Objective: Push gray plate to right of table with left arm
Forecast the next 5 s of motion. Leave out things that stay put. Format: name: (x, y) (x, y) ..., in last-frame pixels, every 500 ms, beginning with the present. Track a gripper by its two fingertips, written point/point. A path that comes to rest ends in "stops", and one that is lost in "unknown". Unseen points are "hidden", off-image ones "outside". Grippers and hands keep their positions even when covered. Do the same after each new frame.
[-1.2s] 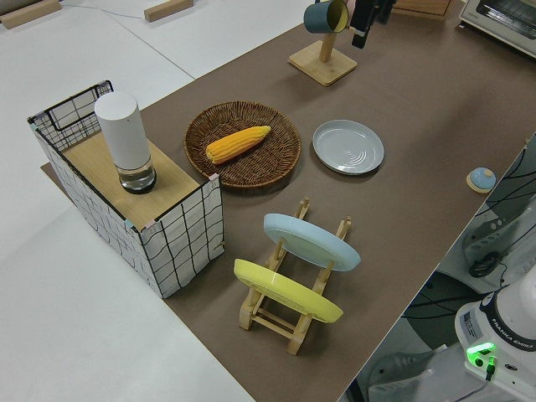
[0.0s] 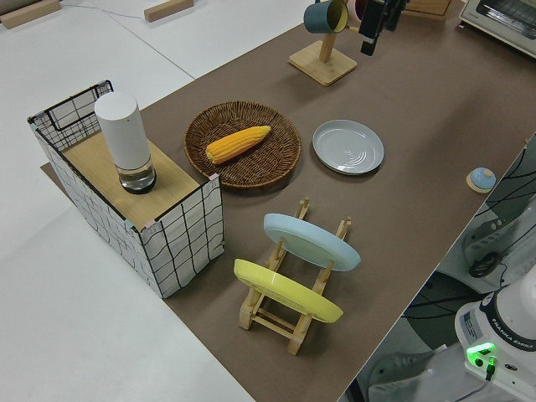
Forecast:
gray plate: (348, 147) (348, 147) (349, 147) (349, 146) (353, 144) (378, 131) (402, 117) (426, 104) (444, 92) (449, 87) (451, 86)
black robot gripper: (367, 54)/(390, 29) (348, 104)/(370, 79) (333, 149)/(351, 125) (335, 161)/(346, 146) (341, 170)/(345, 163) (368, 154)/(371, 148) (395, 138)/(398, 132) (420, 123)/(423, 117) (440, 111)/(443, 106) (444, 109)/(451, 100) (433, 105)/(445, 91)

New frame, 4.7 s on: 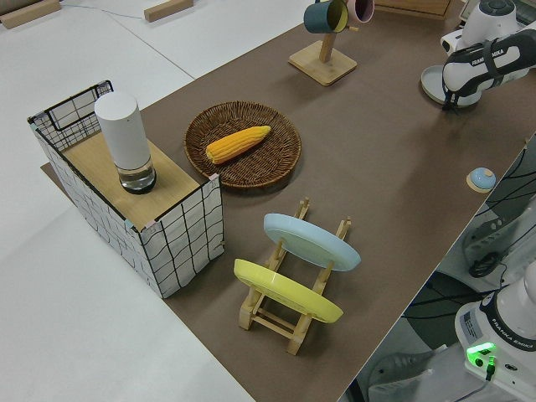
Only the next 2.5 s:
black robot gripper: (445, 109)/(453, 98) (427, 103)/(441, 87) (407, 96)/(425, 76) (366, 83)/(388, 63) (364, 63)/(387, 42) (372, 42)/(396, 19)

